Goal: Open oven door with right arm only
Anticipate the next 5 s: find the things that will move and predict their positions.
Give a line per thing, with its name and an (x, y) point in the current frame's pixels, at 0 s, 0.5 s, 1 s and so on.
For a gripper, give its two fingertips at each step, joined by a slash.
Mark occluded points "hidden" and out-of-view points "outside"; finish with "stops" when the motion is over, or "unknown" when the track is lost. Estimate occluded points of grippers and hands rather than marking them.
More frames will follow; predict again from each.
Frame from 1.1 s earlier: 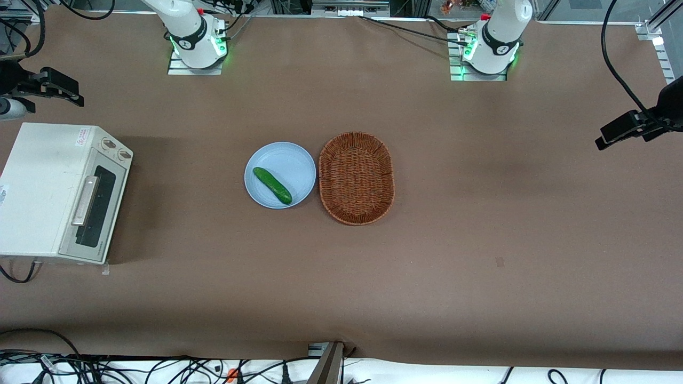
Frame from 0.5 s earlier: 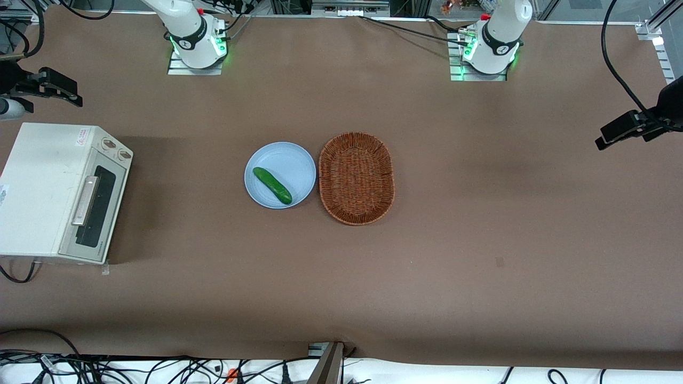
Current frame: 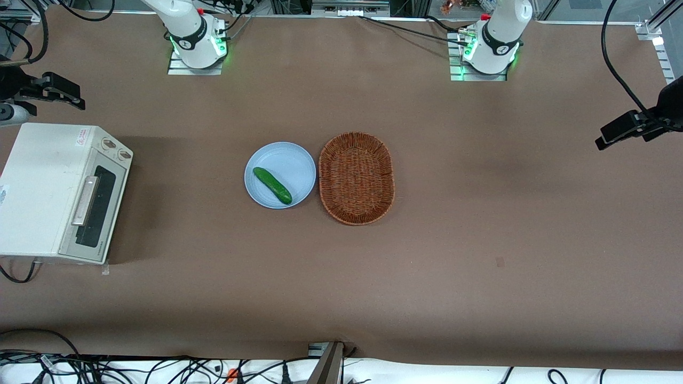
gripper: (38, 112)/(81, 106) (40, 113)/(83, 108) (42, 115)/(85, 109) (68, 134)/(103, 128) (81, 158)/(101, 155) (95, 178)/(95, 178) (92, 189)/(92, 189) (86, 190)/(86, 190) (87, 193)/(88, 193) (86, 193)/(87, 193) (81, 192)/(82, 192)

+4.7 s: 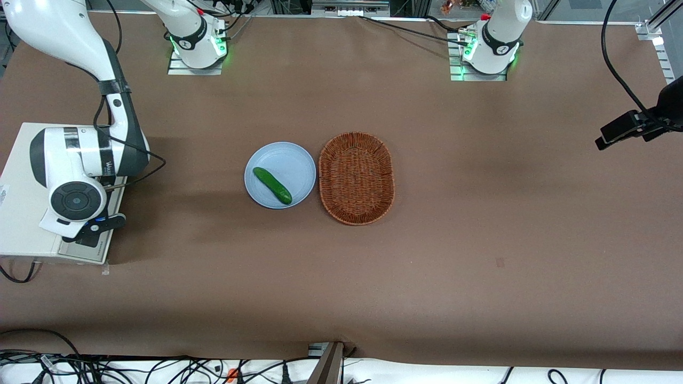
toaster oven door: (95, 208) (95, 208) (96, 208) (101, 208) (112, 209) (126, 212) (136, 215) stops
gripper: (84, 192)/(84, 192) (81, 192)/(82, 192) (83, 192)/(84, 192) (97, 193)/(98, 193) (122, 198)/(122, 198) (152, 206)/(152, 206) (169, 214)/(170, 214) (171, 214)/(172, 214) (173, 208)/(173, 208) (176, 205)/(177, 206) (143, 209)/(167, 209)

